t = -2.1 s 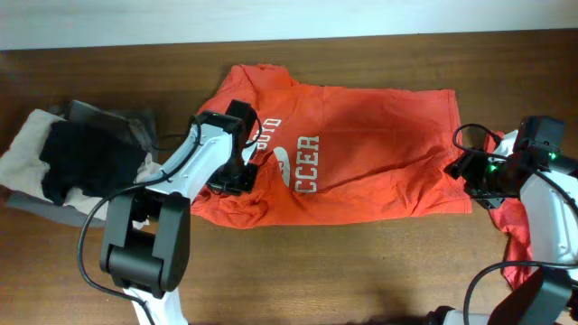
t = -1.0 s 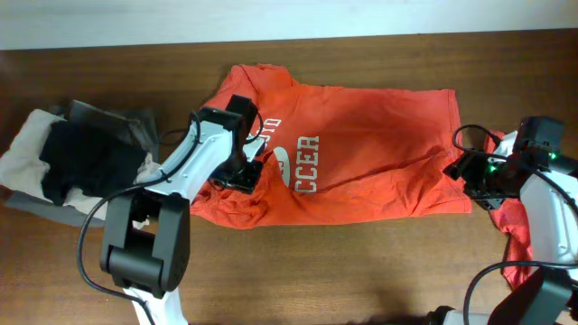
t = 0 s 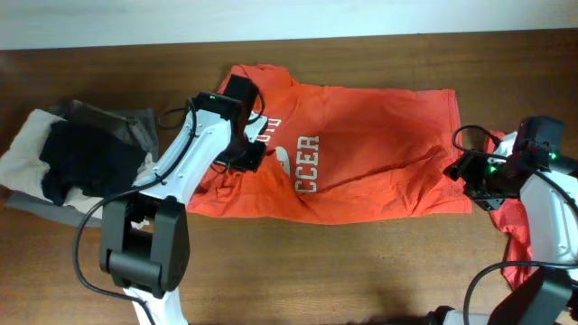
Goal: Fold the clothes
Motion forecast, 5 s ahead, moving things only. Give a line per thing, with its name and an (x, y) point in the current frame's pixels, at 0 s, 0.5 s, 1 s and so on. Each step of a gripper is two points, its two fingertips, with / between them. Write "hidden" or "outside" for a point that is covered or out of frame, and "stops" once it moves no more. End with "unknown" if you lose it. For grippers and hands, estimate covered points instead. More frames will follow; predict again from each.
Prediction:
robot's left gripper: (248, 168)/(248, 168) (235, 167)/(259, 175) (243, 173)/(243, 173) (244, 175)/(256, 180) (252, 171)/(252, 171) (255, 145)/(267, 158) (221, 124)/(255, 150) (152, 130)/(195, 139) (191, 175)/(231, 181) (223, 172)/(240, 178) (221, 148)/(241, 156)
robot's right gripper: (445, 172)/(464, 190) (445, 172)/(464, 190) (445, 172)/(464, 190) (445, 172)/(464, 190) (445, 172)/(464, 190) (445, 172)/(464, 190) (445, 172)/(464, 191) (456, 165)/(480, 183) (450, 177)/(483, 198) (446, 180)/(480, 200) (445, 179)/(480, 199)

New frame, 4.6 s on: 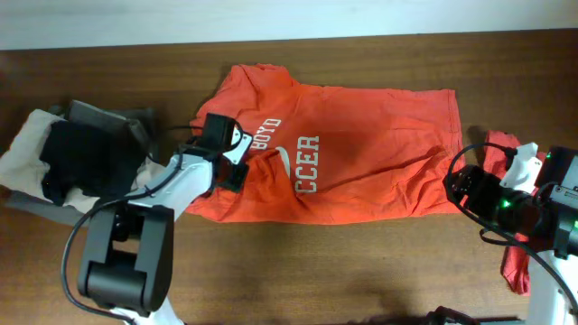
orange soccer T-shirt: (327, 151) (327, 151) (327, 151) (327, 151) (327, 151) (327, 151) (328, 151) (332, 154) (337, 156) (339, 157) (327, 159)
crumpled red garment: (517, 211) (517, 211) (517, 211) (517, 211) (519, 208) (525, 199) (529, 192) stops
robot's left gripper: (227, 170)/(240, 175) (219, 140)/(242, 150) (184, 136)/(219, 147) (170, 178)/(216, 175) (197, 212)/(230, 209) (205, 216)/(221, 214) (209, 216)/(216, 216) (207, 217)/(208, 217) (207, 192)/(226, 192) (222, 188)/(237, 191) (205, 191)/(205, 191)
robot's right gripper: (446, 179)/(480, 200) (446, 179)/(480, 199) (444, 171)/(482, 190) (439, 172)/(469, 189) (439, 181)/(468, 201) (431, 196)/(450, 207) (452, 207)/(452, 207) (462, 216)/(466, 218) (455, 215)/(464, 221) (452, 214)/(462, 221) (450, 214)/(461, 221)

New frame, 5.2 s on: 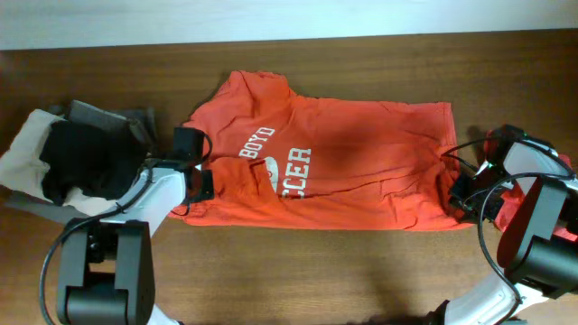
robot's right gripper: (449, 214)/(460, 221) (451, 196)/(469, 208) (433, 185)/(454, 197) (441, 170)/(458, 177) (432, 186)/(440, 189) (454, 187)/(456, 188) (470, 191)/(474, 193) (437, 169)/(447, 174) (442, 170)/(451, 175) (457, 168)/(457, 168) (454, 161)/(474, 169)

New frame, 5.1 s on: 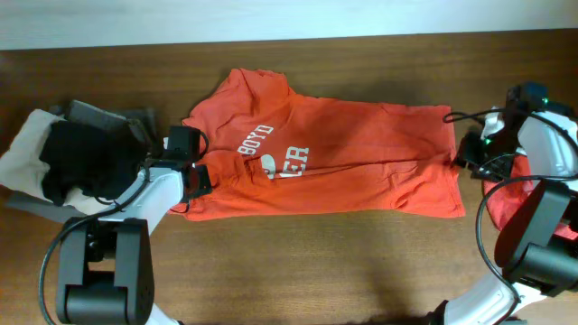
orange soccer T-shirt: (318, 152) (318, 152) (321, 156) (322, 157) (322, 158) (322, 158) (322, 158) (323, 161) stops
robot's left gripper: (189, 188)/(189, 188) (189, 188)/(189, 188) (190, 188)/(190, 188) (170, 151)/(194, 146) (197, 77)/(222, 84) (230, 87)/(249, 96) (244, 96)/(244, 96) (238, 105)/(238, 105) (227, 135)/(237, 139) (221, 96)/(247, 105) (236, 111)/(247, 117)
robot's right gripper: (451, 168)/(469, 177) (435, 198)/(440, 201) (450, 215)/(455, 219) (455, 175)/(483, 193) (407, 146)/(433, 154) (380, 150)/(406, 151) (384, 151)/(411, 153) stops

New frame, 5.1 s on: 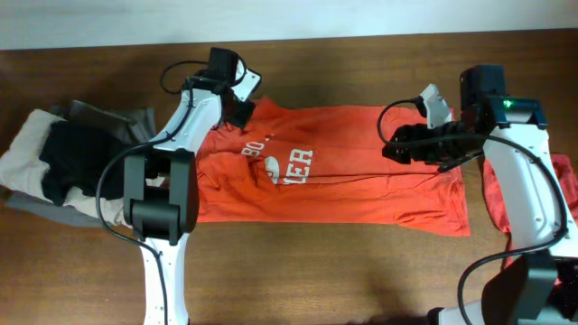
robot's left gripper: (241, 112)/(243, 113) (238, 98)/(239, 98) (233, 131)/(242, 136) (232, 114)/(253, 126) (244, 118)/(253, 123) (246, 103)/(246, 103) (241, 78)/(242, 79) (244, 121)/(250, 124) (227, 90)/(251, 101) (234, 112)/(240, 114) (240, 108)/(240, 108)

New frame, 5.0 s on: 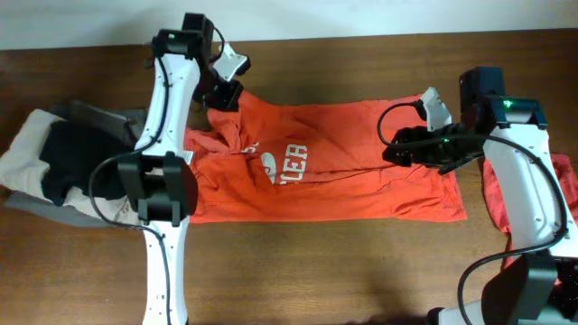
orange soccer T-shirt: (322, 162) (322, 163) (323, 164) (324, 165) (325, 165) (325, 165) (325, 166) (323, 168) (319, 171) (308, 178) (306, 178)
crumpled red garment: (529, 202) (529, 202) (530, 207) (532, 212) (533, 218) (533, 218) (533, 218) (531, 209) (529, 194) stops
robot's left gripper: (240, 108)/(240, 108) (251, 128)/(251, 128) (249, 158)/(250, 158) (253, 170)/(254, 171) (252, 167)/(255, 168) (255, 164)/(260, 167) (254, 165)/(259, 167) (247, 163)/(252, 166) (236, 154)/(244, 158) (232, 143)/(241, 147) (161, 130)/(178, 131)
robot's right gripper: (385, 157)/(412, 159) (385, 157)/(412, 159) (385, 156)/(412, 157) (398, 106)/(426, 112) (424, 102)/(448, 109) (421, 102)/(440, 108) (418, 110)/(421, 110) (443, 104)/(443, 105) (423, 144)/(423, 144) (428, 175)/(429, 175) (425, 175)/(427, 176)

